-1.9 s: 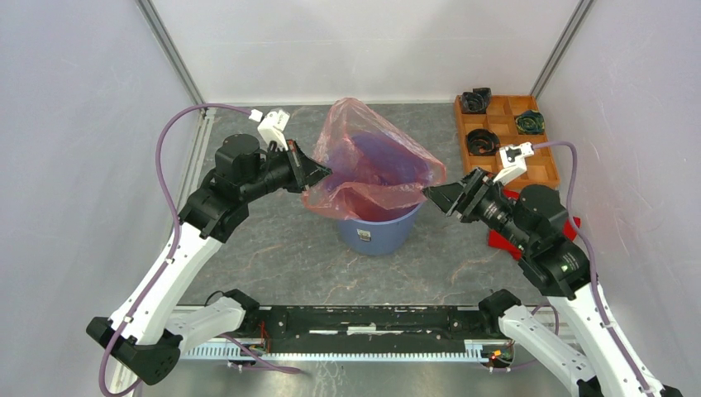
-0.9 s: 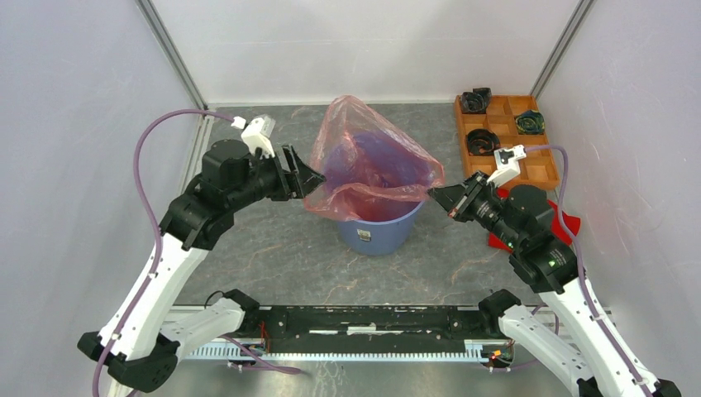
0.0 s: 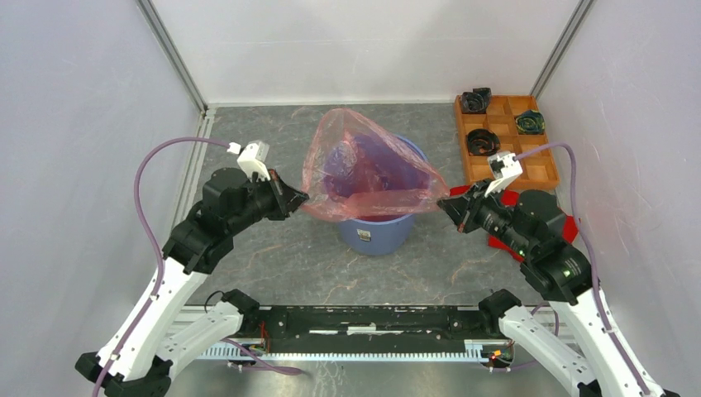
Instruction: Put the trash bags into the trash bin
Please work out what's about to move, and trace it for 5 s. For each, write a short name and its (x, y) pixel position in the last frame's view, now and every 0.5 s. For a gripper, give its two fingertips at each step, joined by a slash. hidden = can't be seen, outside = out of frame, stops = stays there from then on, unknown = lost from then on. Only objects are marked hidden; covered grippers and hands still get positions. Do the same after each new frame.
translucent pink trash bag: (368, 172) (372, 183) (371, 188) (377, 198) (375, 197) (375, 196) (377, 197) (376, 196) (378, 189) (381, 181) (378, 179)
robot's left gripper: (307, 195)/(307, 195) (308, 204)/(308, 204) (310, 212)/(310, 212) (310, 221)/(310, 221) (296, 202)/(311, 200) (288, 193)/(311, 195) (305, 187)/(324, 186) (304, 184)/(327, 182) (314, 168)/(320, 167) (322, 145)/(322, 145) (318, 142)/(318, 142)
robot's right gripper: (438, 199)/(438, 199) (456, 208)/(456, 208) (443, 222)/(443, 222) (446, 226)/(446, 226) (439, 212)/(461, 202) (429, 226)/(452, 196) (394, 204)/(406, 170) (396, 172)/(399, 168) (410, 141)/(410, 141) (412, 128)/(413, 127) (414, 127)/(419, 124)

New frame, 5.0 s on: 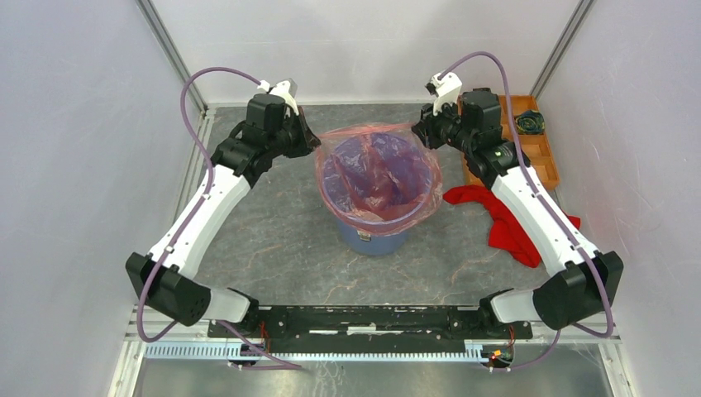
translucent pink trash bag: (378, 179) (375, 178) (372, 186) (371, 189) stops
robot's left gripper: (318, 142)/(318, 142) (318, 139)/(318, 139) (320, 161)/(320, 161) (324, 173)/(324, 173) (326, 176)/(326, 176) (327, 177)/(327, 177) (327, 177)/(327, 177) (325, 181)/(326, 180) (324, 199)/(324, 199) (315, 196)/(318, 195) (315, 204)/(319, 203)
robot's right gripper: (414, 127)/(419, 124) (409, 131)/(413, 129) (411, 146)/(421, 141) (432, 140)/(465, 131) (434, 174)/(454, 169) (437, 173)/(457, 168) (431, 177)/(448, 171) (427, 184)/(435, 181) (429, 186)/(429, 186) (437, 188)/(448, 185) (432, 186)/(451, 180)

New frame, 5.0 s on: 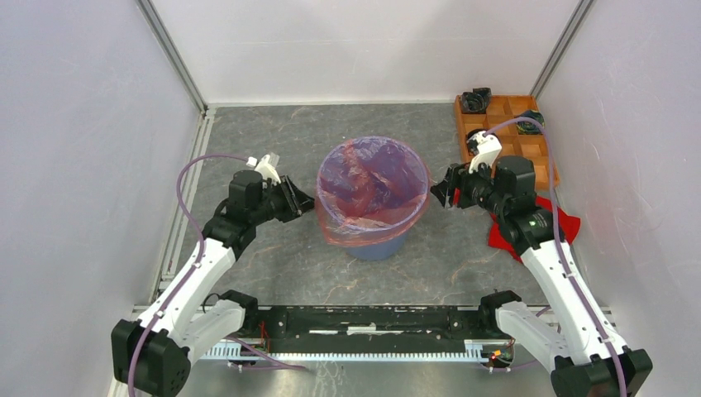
robot's left gripper: (314, 204)/(318, 203) (319, 205)/(323, 204) (322, 209)/(326, 207) (300, 215)/(312, 212) (295, 163)/(313, 164) (377, 179)/(398, 189) (364, 206)/(384, 215) (357, 215)/(378, 224) (359, 216)/(381, 225) (363, 202)/(386, 212) (363, 208)/(384, 217)
robot's right gripper: (432, 187)/(452, 182) (427, 188)/(449, 180) (421, 209)/(433, 204) (437, 208)/(458, 202) (435, 193)/(460, 183) (434, 203)/(461, 192) (434, 211)/(460, 199) (432, 211)/(459, 199) (431, 214)/(457, 203) stops

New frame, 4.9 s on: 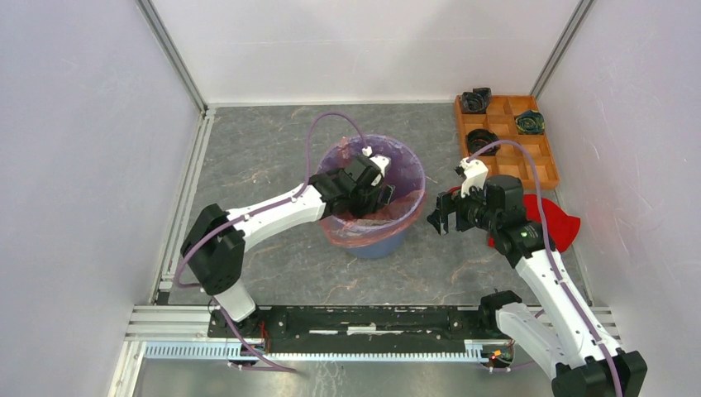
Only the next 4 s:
translucent pink trash bag: (371, 191) (369, 194) (366, 195) (333, 182) (248, 160) (216, 154) (203, 152) stops
blue plastic trash bin: (372, 195) (370, 199) (367, 200) (335, 189) (252, 171) (220, 161) (207, 158) stops
robot's left gripper: (363, 208)/(384, 217) (368, 186)/(391, 196) (359, 172)/(385, 186) (295, 153)/(324, 172) (250, 172)/(281, 190) (247, 176)/(278, 194) (267, 168)/(298, 183) (272, 154)/(305, 166) (269, 153)/(303, 163)
robot's right gripper: (429, 217)/(454, 206) (424, 217)/(449, 207) (408, 239)/(428, 227) (371, 240)/(384, 217) (285, 215)/(296, 189) (279, 214)/(297, 195) (369, 212)/(395, 191) (437, 185)/(472, 170) (441, 187)/(477, 173)

